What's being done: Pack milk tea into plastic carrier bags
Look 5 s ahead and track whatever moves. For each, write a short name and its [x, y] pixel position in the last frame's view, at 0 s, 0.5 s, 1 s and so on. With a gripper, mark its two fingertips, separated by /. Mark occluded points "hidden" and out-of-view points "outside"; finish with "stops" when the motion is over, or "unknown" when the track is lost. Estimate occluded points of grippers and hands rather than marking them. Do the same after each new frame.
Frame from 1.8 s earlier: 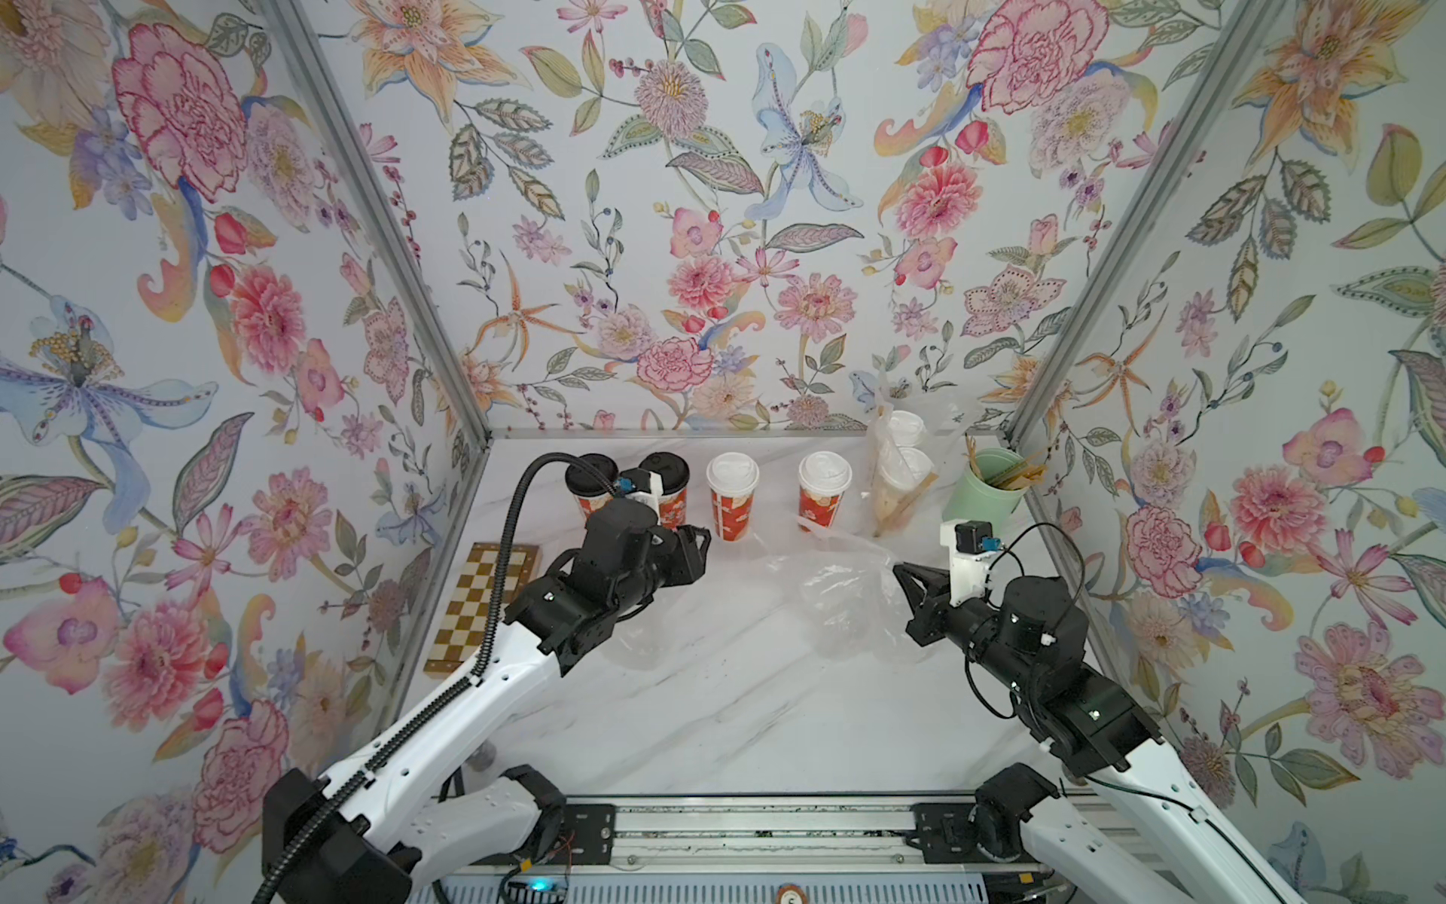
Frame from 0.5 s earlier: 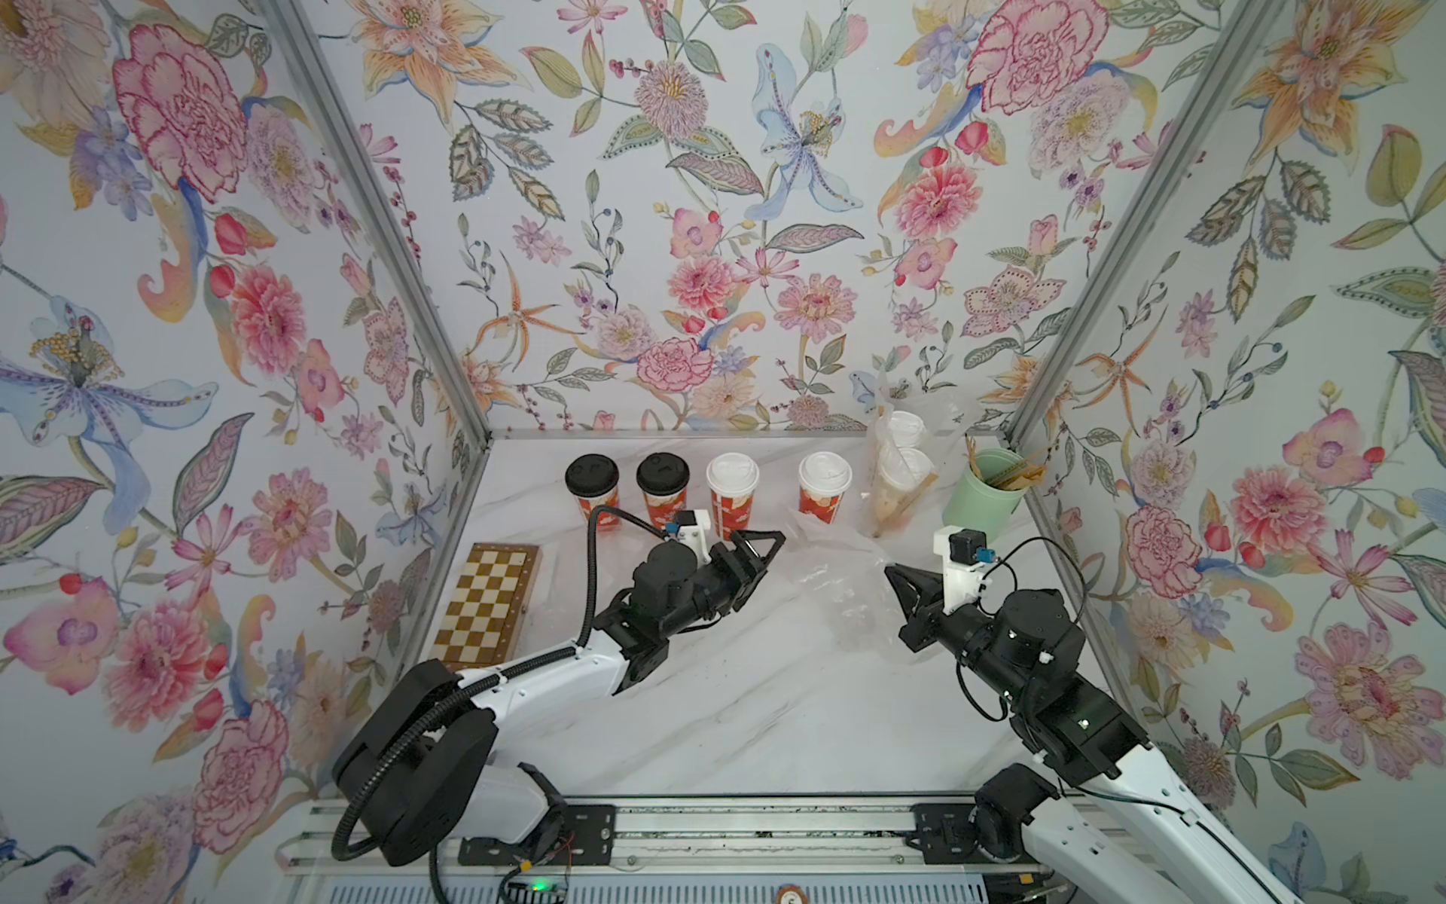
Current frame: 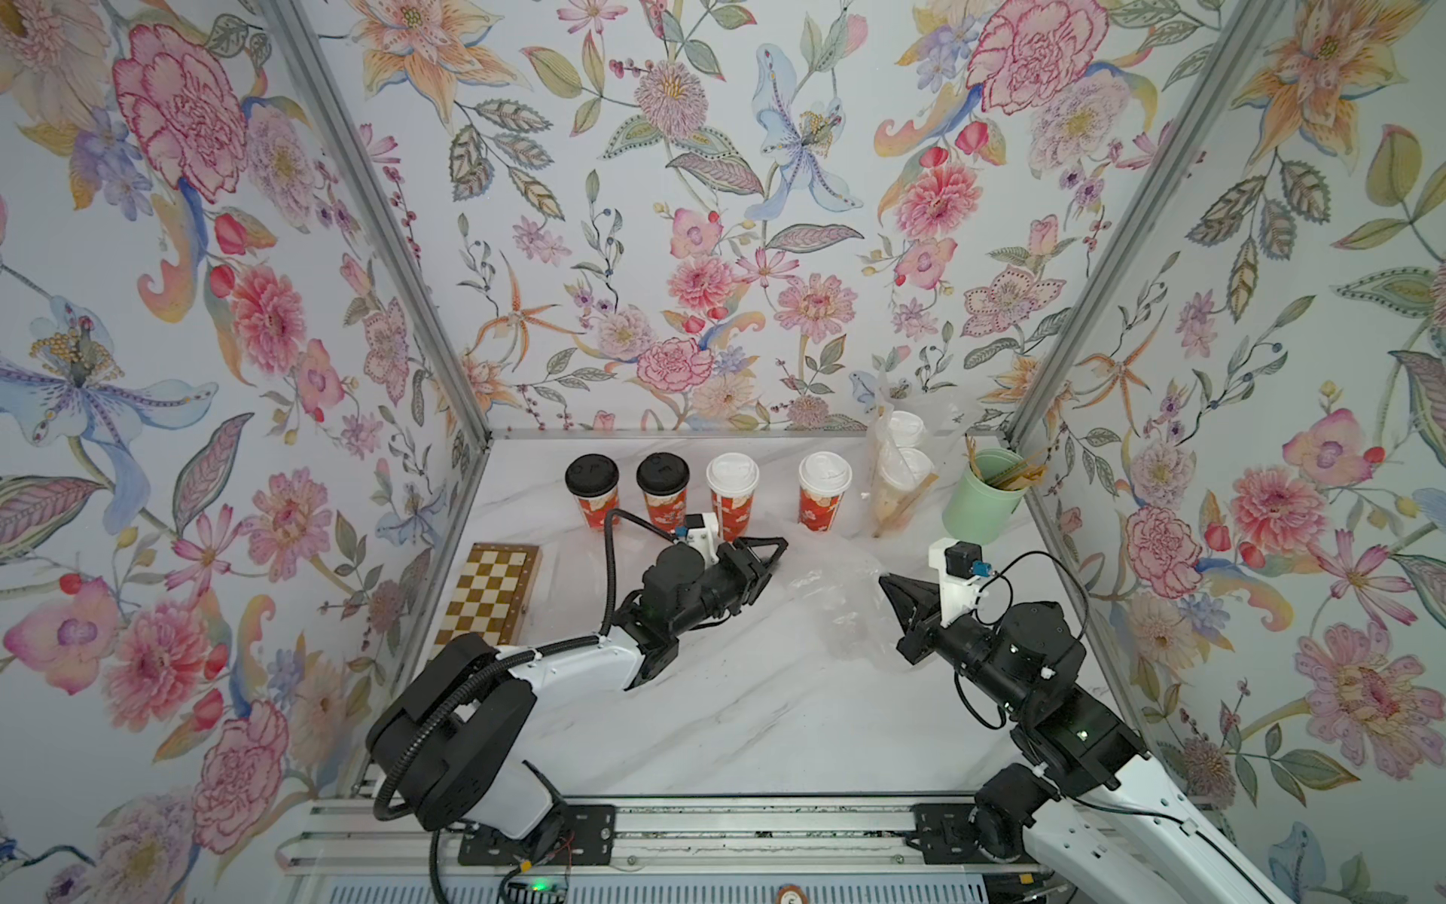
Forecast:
clear plastic carrier bag: [834, 597] [831, 597] [818, 593] [795, 601] [784, 603] [790, 607] [790, 625] stops
left gripper: [786, 542]/[770, 570] [782, 554]/[775, 565] [782, 533]/[776, 544] [779, 546]/[774, 556] [774, 555]/[769, 564] [751, 566]/[747, 577] [736, 584]/[733, 595] [751, 582]/[747, 592] [748, 567]/[746, 581] [757, 565]/[755, 576] [761, 565]/[759, 576]
right gripper: [879, 576]/[881, 583] [897, 574]/[872, 588] [888, 557]/[860, 569] [836, 569]/[824, 578] [813, 578]/[812, 585] [835, 591]/[835, 598] [835, 609]/[834, 616] [820, 601]/[818, 608] [829, 567]/[829, 574] [834, 493]/[836, 506] [820, 463]/[825, 484]

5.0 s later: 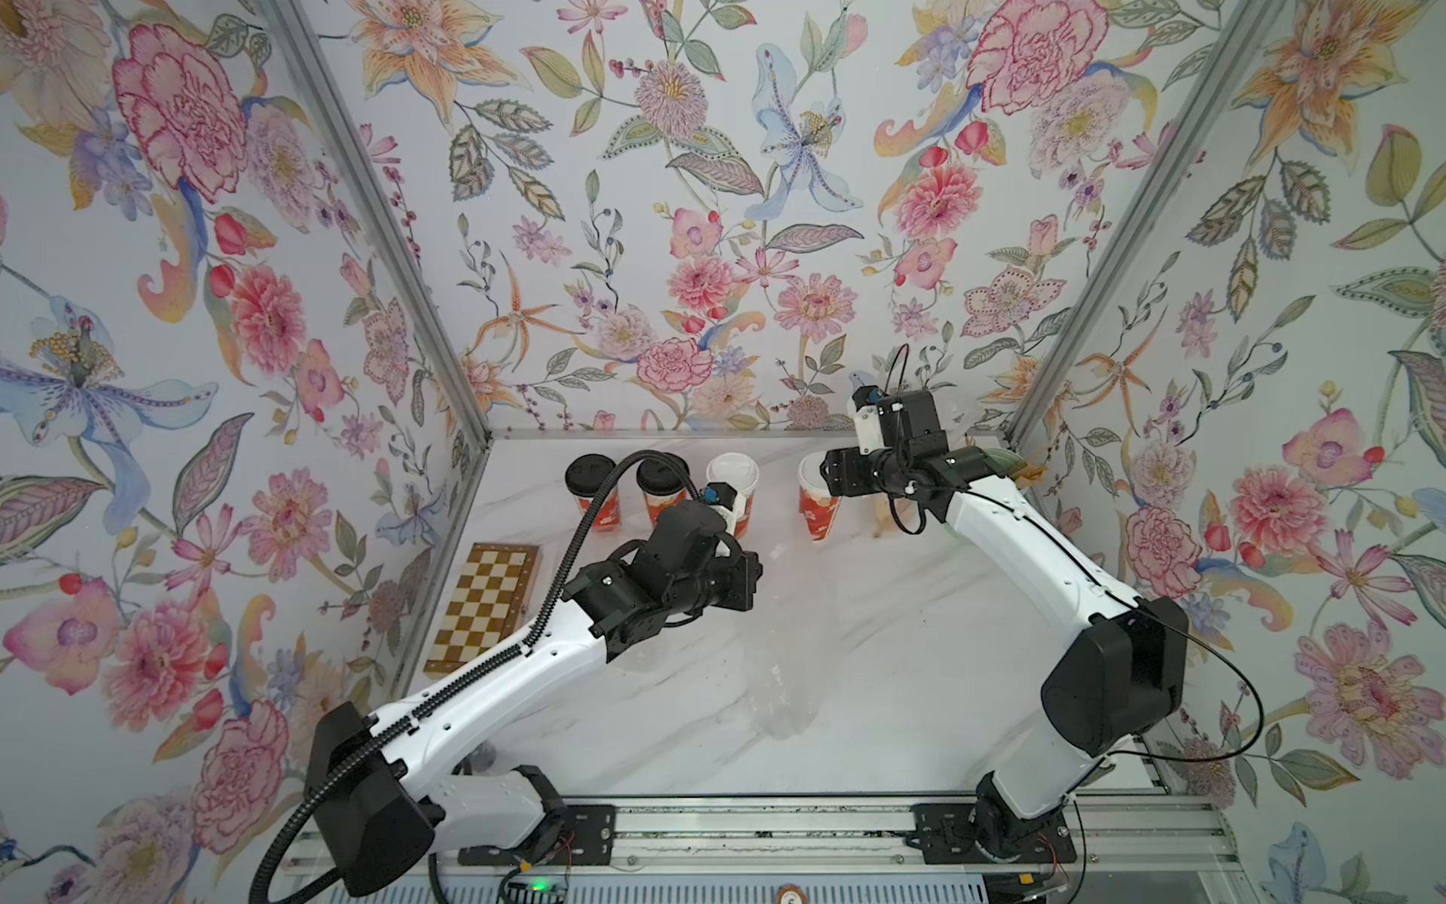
red cup with white lid: [822, 490] [820, 490] [820, 490] [820, 490] [822, 495] [819, 493] [815, 486] [810, 478] [799, 521] [782, 558] [789, 565]
right gripper: [820, 463]/[825, 484] [809, 454]/[816, 481] [804, 457]/[813, 484] [802, 463]/[811, 490] [805, 463]/[814, 490] [810, 461]/[815, 486] [816, 458]/[813, 479] [821, 455]/[811, 472] [804, 493]/[797, 510] [777, 524]/[773, 542] [777, 533]/[780, 556]

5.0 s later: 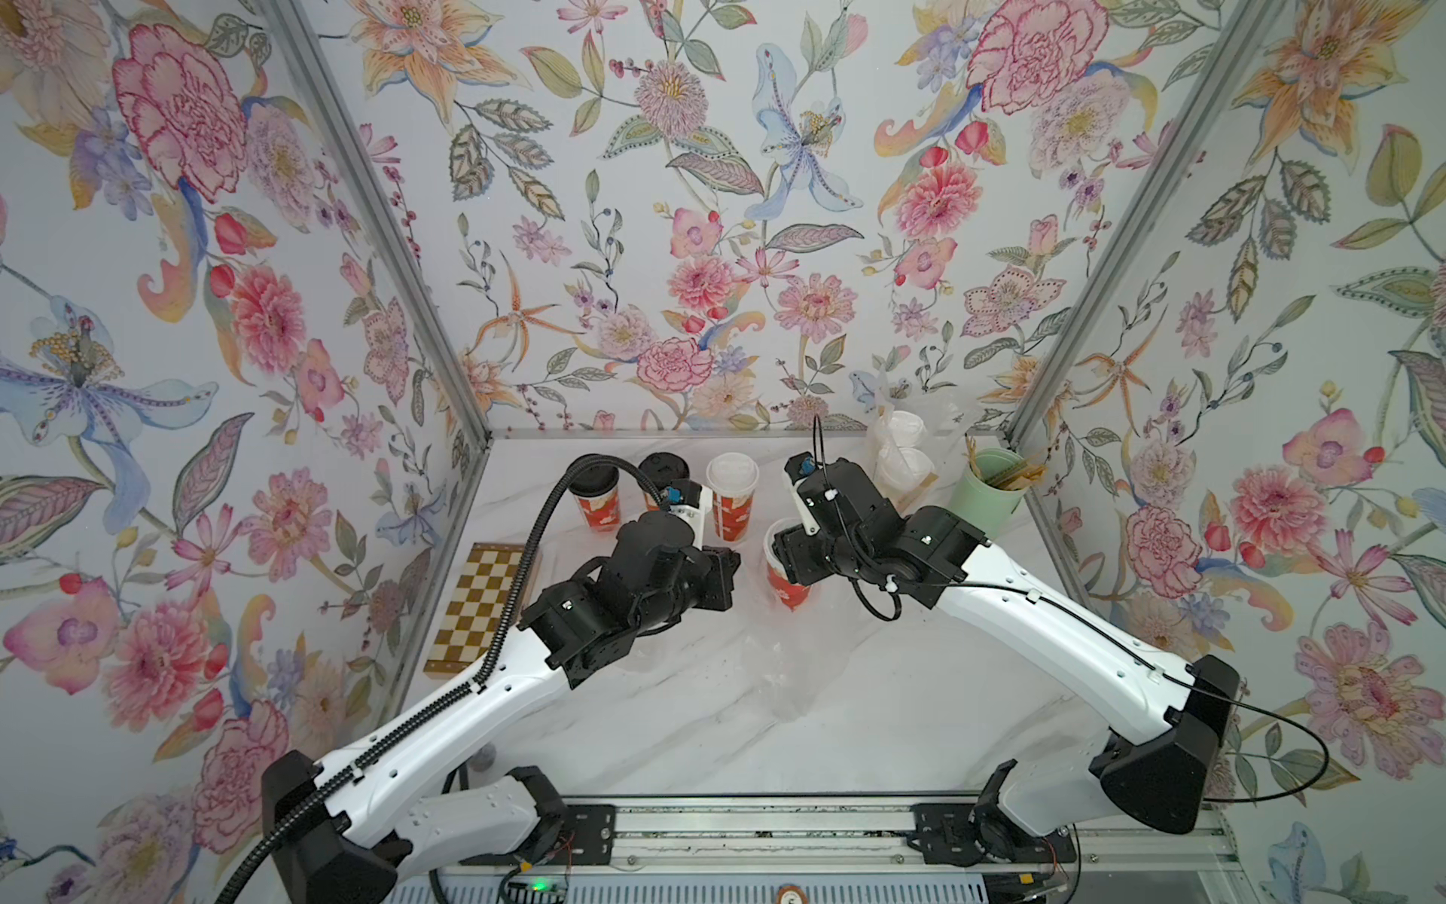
red cup with white lid: [732, 495] [732, 495] [732, 495] [732, 495] [732, 495] [732, 495] [732, 495] [732, 496] [732, 497] [739, 495] [751, 459]
left gripper: [739, 558]/[737, 572] [730, 563]/[727, 576] [727, 570]/[727, 583] [729, 570]/[726, 583] [733, 573]/[729, 584] [725, 591]/[724, 602] [723, 594]/[723, 606] [725, 595]/[724, 606] [728, 596]/[726, 606] [732, 594]/[730, 603] [746, 599]/[743, 610]
right gripper: [777, 533]/[780, 556] [768, 545]/[773, 567] [760, 553]/[769, 583] [765, 524]/[774, 556] [770, 485]/[781, 516] [733, 469]/[746, 498] [713, 466]/[724, 495] [711, 467]/[721, 494] [713, 469]/[722, 493] [719, 468]/[727, 490] [742, 437]/[744, 456]

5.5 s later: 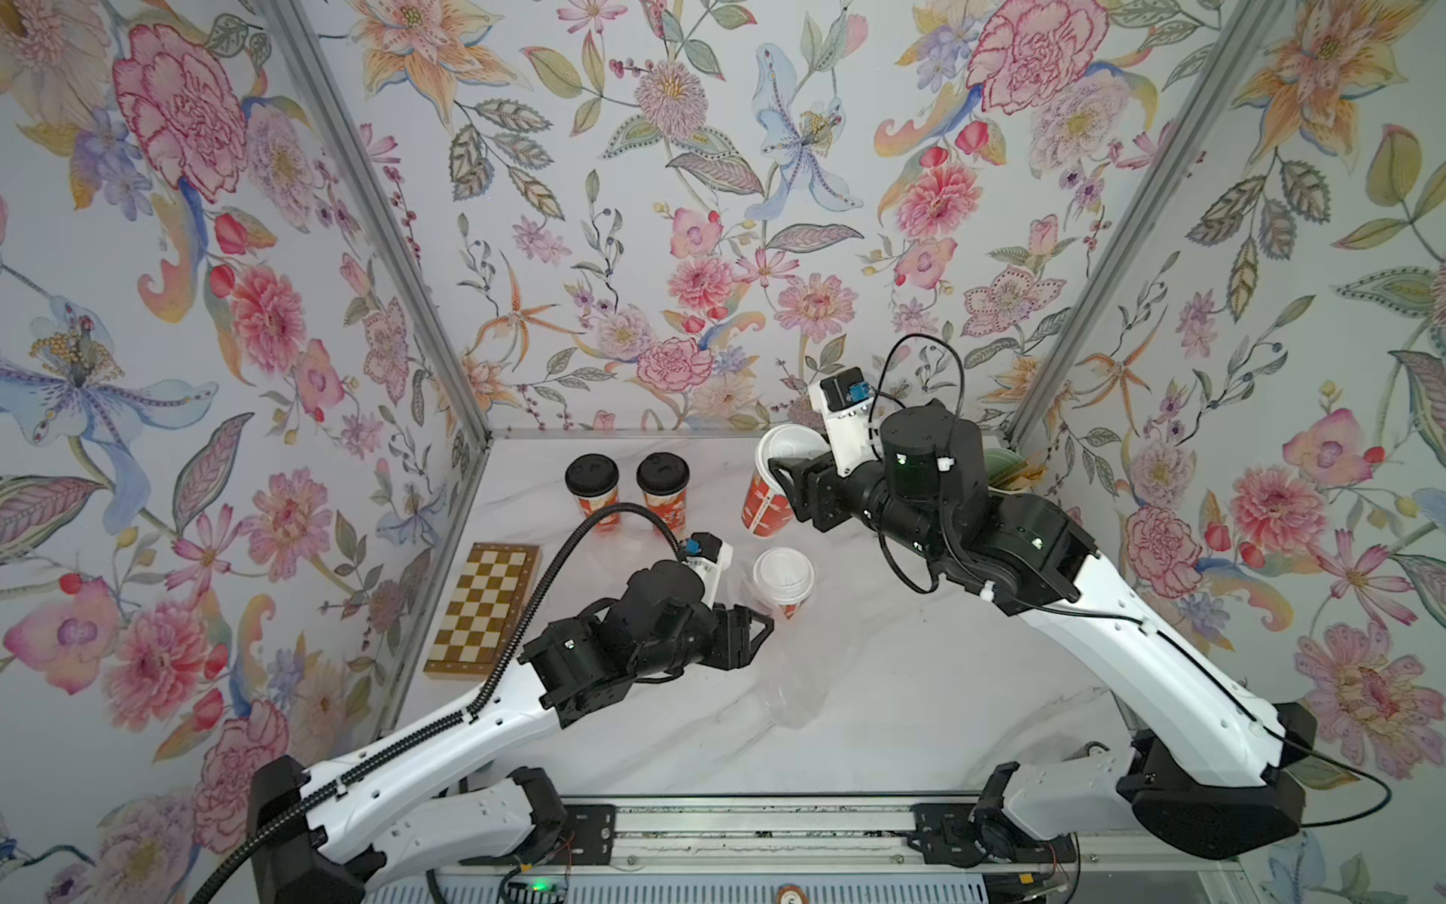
red cup with white lid: [780, 479] [800, 549] [816, 597] [820, 612] [801, 628] [792, 649] [784, 671] stops
left gripper: [773, 621]/[768, 631] [764, 633]/[759, 642] [764, 631]/[759, 640] [770, 621]/[766, 631] [772, 621]/[768, 631] [770, 618]/[765, 629] [766, 615]/[761, 626] [752, 620]/[748, 631] [743, 621]/[738, 633] [750, 610]/[746, 621] [739, 626]/[734, 637]
right gripper: [784, 459]/[768, 468] [811, 522]/[795, 529] [825, 558]/[807, 567] [827, 574]/[811, 583] [808, 585]/[792, 594] [790, 612]/[782, 629] [773, 642]/[773, 669] [771, 620]/[778, 654] [776, 603]/[787, 638] [804, 603]/[811, 617] [829, 626]/[829, 635]

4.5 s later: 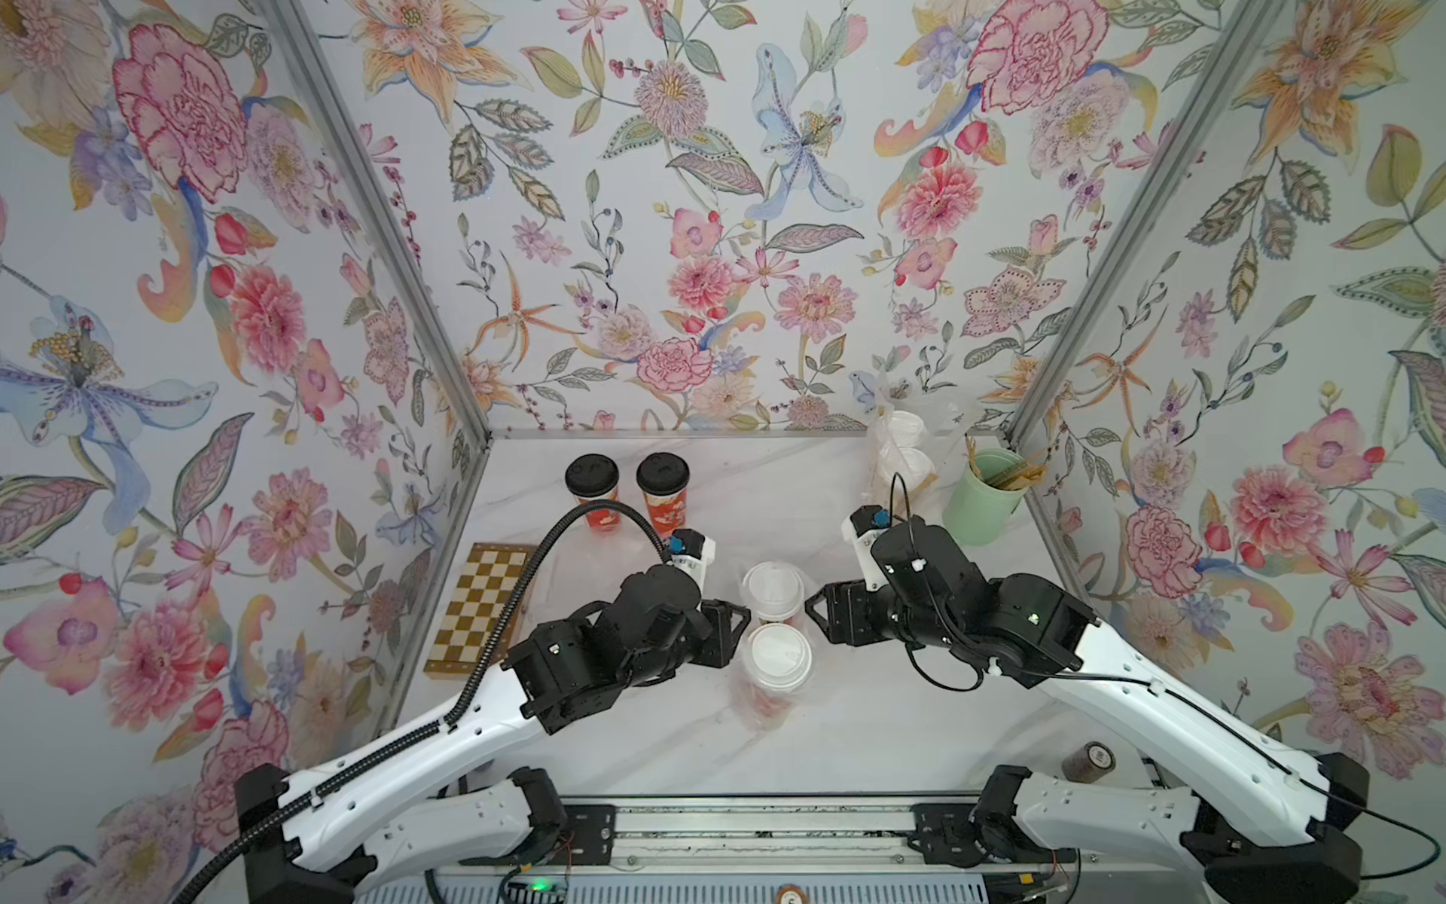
left gripper: [750, 610]/[746, 621] [739, 626]/[734, 637] [739, 626]/[734, 637] [741, 635]/[736, 647] [756, 617]/[751, 629] [745, 571]/[741, 583] [742, 543]/[739, 559] [747, 538]/[742, 550] [753, 533]/[748, 546] [765, 524]/[759, 538] [769, 524]/[764, 536]
right gripper: [804, 603]/[811, 617] [829, 626]/[829, 635] [836, 635]/[836, 644] [830, 607]/[830, 616] [815, 603]/[817, 612] [827, 567]/[829, 579] [836, 545]/[839, 556] [840, 531]/[842, 541] [943, 479]/[943, 493] [990, 462]/[990, 480] [1002, 472]/[1002, 488]

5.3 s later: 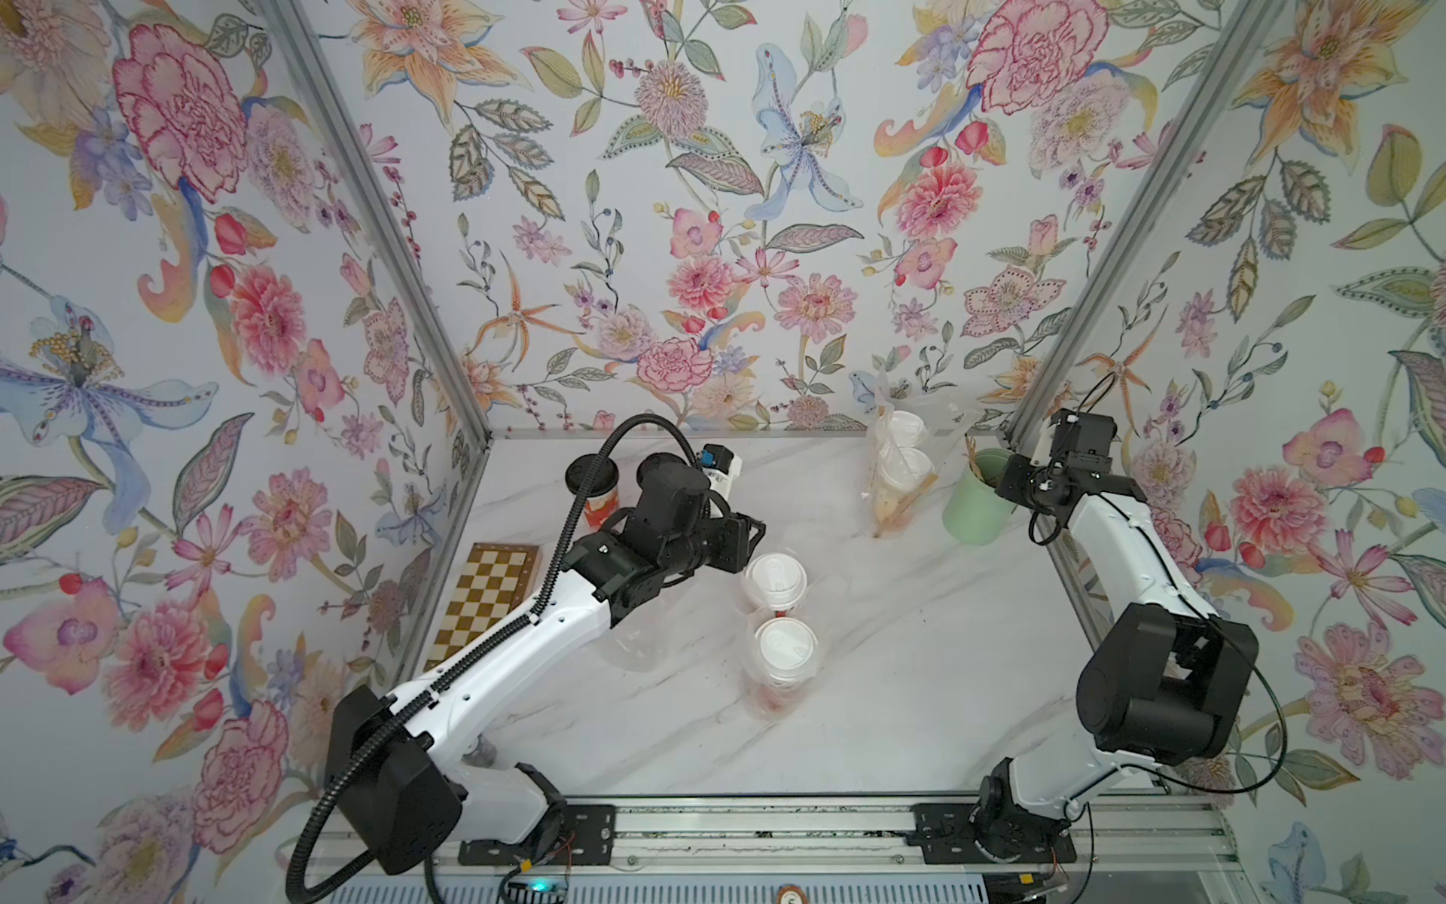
tan wrapped straw: hidden hidden hidden hidden [1003, 468] [975, 458] [902, 470] [837, 505] [823, 518] [813, 520] [807, 522]
right gripper: [996, 472]/[996, 488] [990, 463]/[990, 481] [980, 467]/[980, 481] [976, 468]/[976, 480] [998, 458]/[999, 468] [1002, 446]/[1003, 456] [942, 447]/[942, 457] [869, 465]/[869, 474] [847, 477]/[847, 486] [836, 475]/[836, 484] [825, 477]/[825, 486]

